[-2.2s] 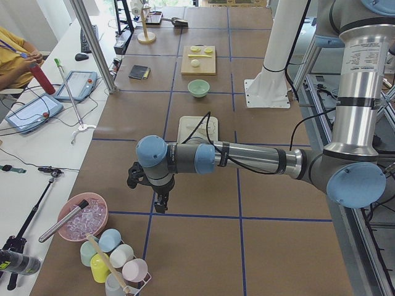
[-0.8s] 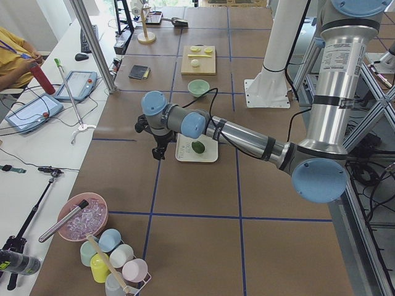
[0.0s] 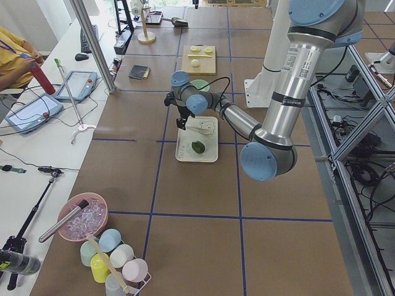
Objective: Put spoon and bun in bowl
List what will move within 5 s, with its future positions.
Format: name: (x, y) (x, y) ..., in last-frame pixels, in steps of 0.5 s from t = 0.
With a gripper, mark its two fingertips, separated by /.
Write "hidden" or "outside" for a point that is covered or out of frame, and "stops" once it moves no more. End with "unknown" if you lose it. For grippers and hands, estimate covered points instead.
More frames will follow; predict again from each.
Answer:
white spoon: (199, 129) (199, 129) (199, 129) (199, 127) (199, 121) (196, 108) (193, 94) (192, 88) (192, 89) (193, 90) hidden
robot's left gripper: (184, 130)/(193, 118) (190, 130)/(198, 121) (192, 132)/(197, 125) (194, 132)/(197, 127) (194, 125)/(195, 123) (191, 98)/(192, 95) (189, 89)/(189, 87) (189, 90)/(189, 88) (192, 92)/(189, 85) (190, 98)/(189, 86) (182, 112)/(185, 100)
robot's right gripper: (197, 8)/(195, 4) (198, 9)/(195, 5) (198, 9)/(195, 5) (197, 9)/(195, 5) (197, 9)/(195, 5) (198, 10)/(195, 6) (197, 10)/(195, 7) (198, 10)/(196, 6) (198, 10)/(196, 7) (194, 17)/(193, 13) (191, 36)/(192, 31)

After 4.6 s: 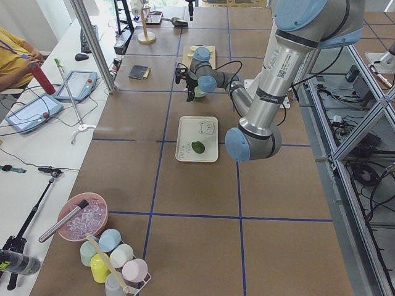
robot's left gripper: (188, 102)/(188, 89) (179, 115)/(183, 103) (176, 119)/(180, 106) stops
robot's right gripper: (192, 21)/(192, 16) (192, 42)/(192, 36) (193, 58)/(195, 51) (196, 63)/(197, 56) (197, 66)/(198, 59) (195, 67)/(196, 59) (195, 66)/(196, 62) (193, 65)/(193, 62) (193, 70)/(193, 67) (195, 78)/(197, 76) (194, 80)/(198, 75)

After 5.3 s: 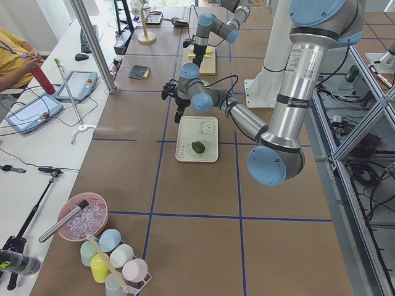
robot's left gripper: (177, 123)/(182, 110) (166, 136)/(175, 124) (148, 160)/(161, 148) (141, 182)/(157, 167) (149, 191)/(163, 174) (167, 193)/(176, 173) (172, 198)/(180, 177) (167, 198)/(176, 178) (180, 207)/(186, 186) (185, 209)/(190, 188) (187, 210)/(192, 189)
robot's right gripper: (194, 74)/(198, 69) (195, 48)/(197, 43) (196, 24)/(195, 19) (197, 8)/(196, 3) (198, 6)/(197, 2) stops

